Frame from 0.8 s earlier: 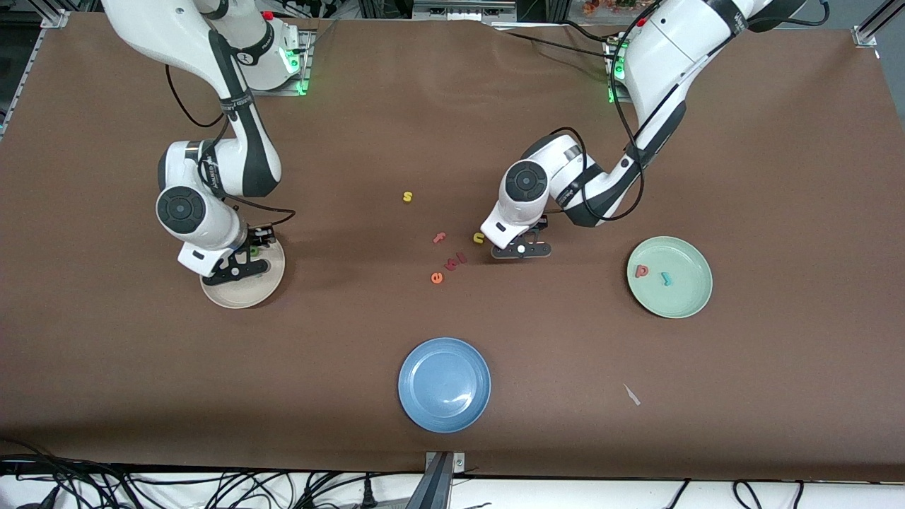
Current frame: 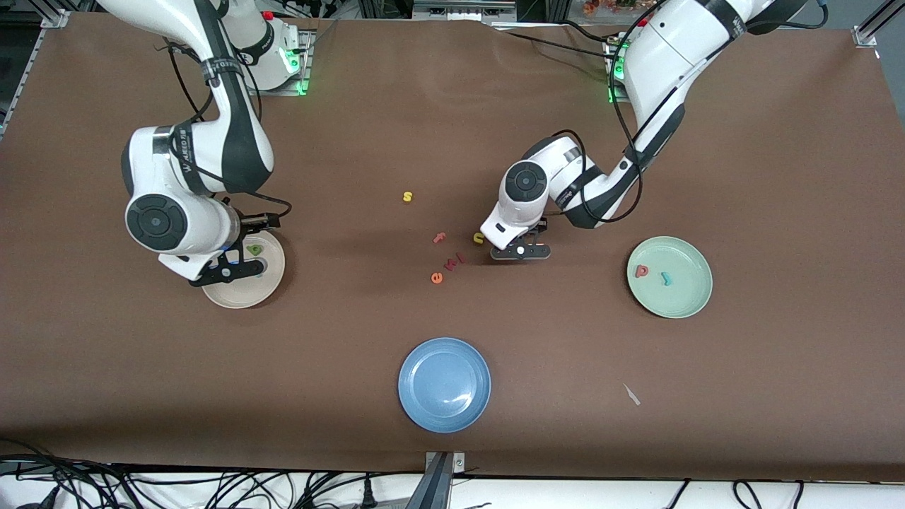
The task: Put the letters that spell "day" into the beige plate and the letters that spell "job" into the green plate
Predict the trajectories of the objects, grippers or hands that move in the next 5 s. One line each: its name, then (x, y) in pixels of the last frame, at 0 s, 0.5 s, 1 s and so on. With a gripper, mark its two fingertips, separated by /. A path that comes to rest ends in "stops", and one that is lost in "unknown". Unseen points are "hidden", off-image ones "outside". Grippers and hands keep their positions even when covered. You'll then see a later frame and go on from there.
robot's left gripper: (507, 235)/(518, 235) (514, 241)/(524, 240) (555, 246)/(566, 246) (632, 264)/(643, 265) (703, 264)/(714, 264) (684, 254)/(694, 254) (670, 252)/(689, 254) (673, 273)/(714, 277) (702, 264)/(750, 267) (732, 244)/(784, 254) (770, 209)/(828, 215)
robot's right gripper: (224, 233)/(268, 225) (211, 211)/(258, 203) (208, 201)/(256, 193) (162, 194)/(210, 190) (118, 183)/(170, 181) (94, 187)/(150, 182) (88, 184)/(143, 182) (92, 189)/(146, 187) stops

